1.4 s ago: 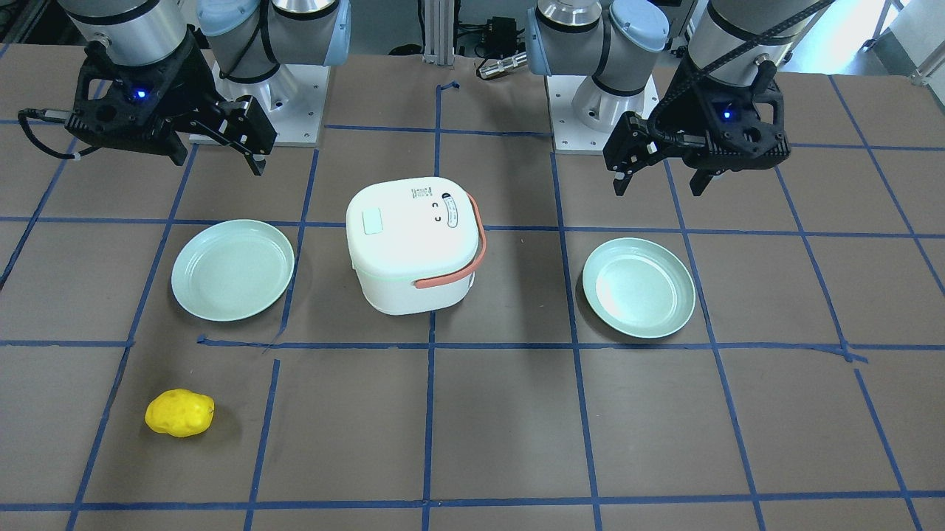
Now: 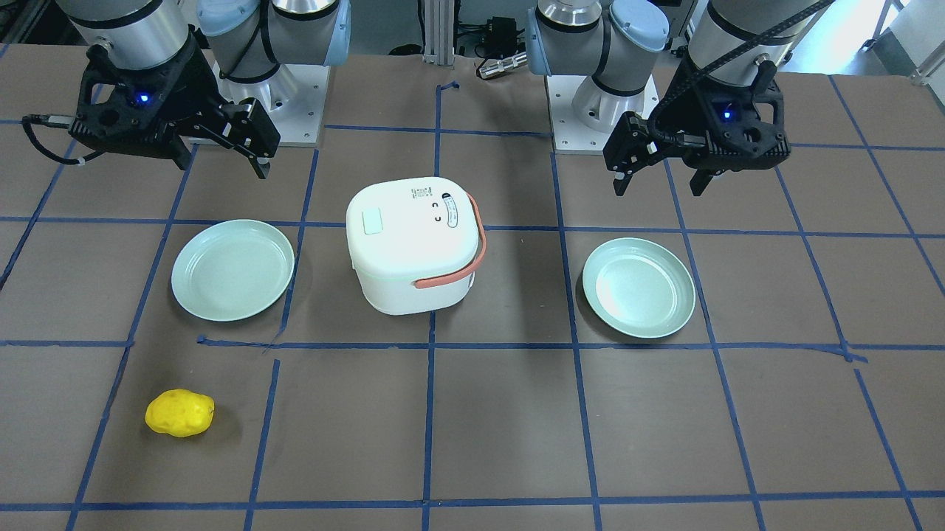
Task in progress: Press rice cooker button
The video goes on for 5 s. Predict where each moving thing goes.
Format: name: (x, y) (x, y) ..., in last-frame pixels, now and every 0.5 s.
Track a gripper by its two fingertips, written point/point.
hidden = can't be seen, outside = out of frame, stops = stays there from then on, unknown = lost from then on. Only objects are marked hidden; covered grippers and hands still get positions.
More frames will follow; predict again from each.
robot's right gripper: (262, 172)/(190, 164) (262, 172)/(191, 164) (261, 172)/(190, 163) (261, 172)/(189, 163) (263, 173)/(192, 163) (272, 175)/(203, 164) (312, 183)/(268, 175) (338, 189)/(338, 189) (358, 215)/(358, 215) (367, 215)/(367, 215) (370, 215)/(370, 215)

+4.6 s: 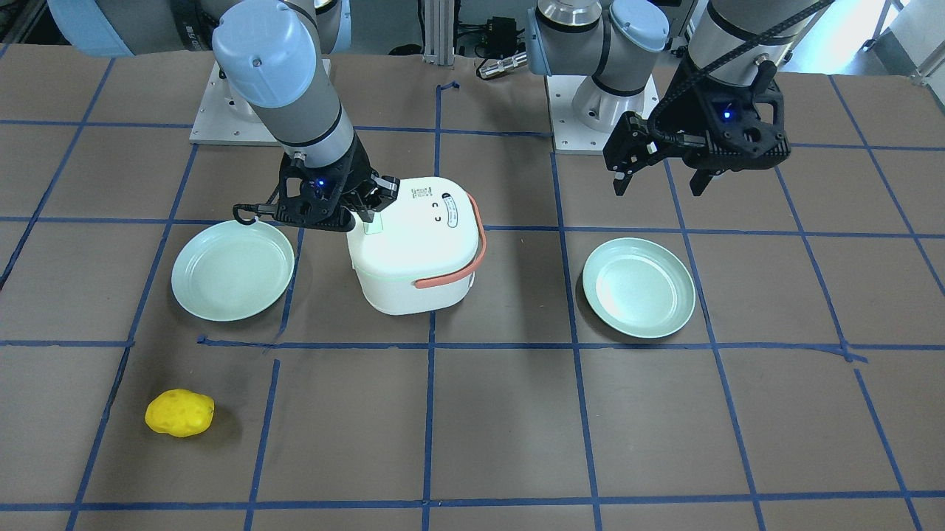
white rice cooker lid: (412, 226) (412, 226) (412, 226) (412, 225) (413, 224) (420, 217) (438, 202) (456, 187) (468, 177) stops
robot's right gripper: (368, 215)/(368, 215) (370, 215)/(370, 215) (370, 216)/(370, 216) (371, 217)/(371, 217) (371, 217)/(371, 217) (369, 215)/(369, 215) (349, 208)/(342, 206) (338, 212)/(284, 202) (306, 201)/(231, 194) (255, 185)/(178, 180) (247, 181)/(170, 176)

